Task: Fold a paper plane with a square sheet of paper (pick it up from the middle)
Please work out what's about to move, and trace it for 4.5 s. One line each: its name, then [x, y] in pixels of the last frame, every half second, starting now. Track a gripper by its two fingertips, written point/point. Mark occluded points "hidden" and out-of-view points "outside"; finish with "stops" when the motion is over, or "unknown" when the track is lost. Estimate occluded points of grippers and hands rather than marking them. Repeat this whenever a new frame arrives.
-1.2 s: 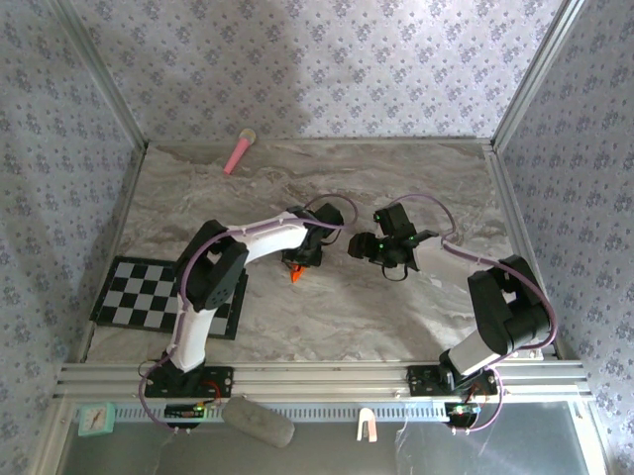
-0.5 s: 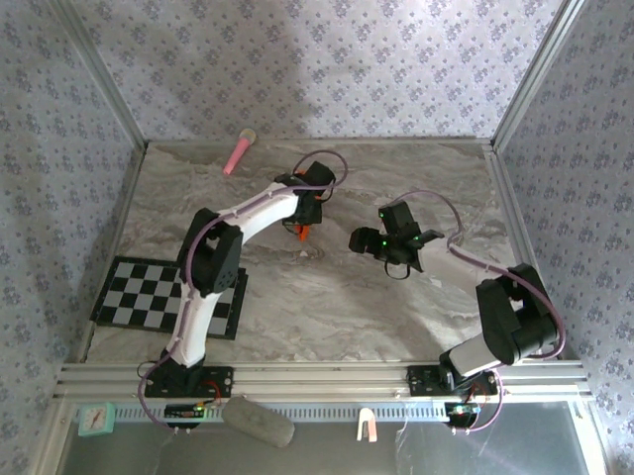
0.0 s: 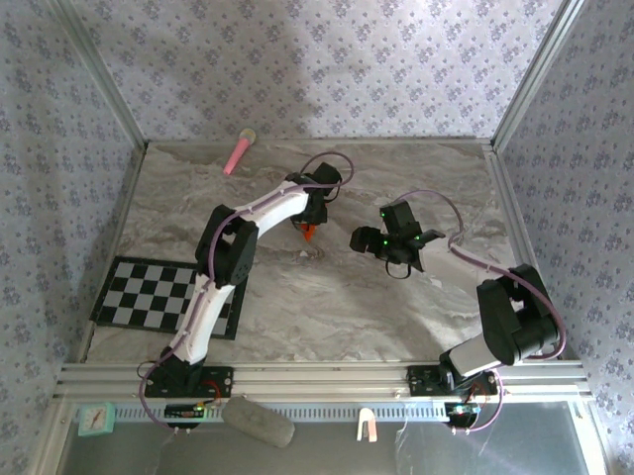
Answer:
robot's left gripper: [303, 220]/[309, 220] [300, 220]/[311, 221] [300, 219]/[315, 220] [304, 217]/[320, 218] [299, 203]/[321, 204] [231, 176]/[269, 170] [155, 227]/[190, 212] [169, 241]/[204, 233] [182, 236]/[216, 234] [178, 230]/[211, 226]
robot's right gripper: [356, 242]/[379, 249] [357, 241]/[380, 249] [357, 241]/[380, 249] [359, 240]/[382, 248] [362, 234]/[386, 242] [394, 189]/[431, 195] [447, 205]/[484, 218] [436, 233]/[471, 241] [427, 224]/[462, 228] [425, 227]/[459, 230]

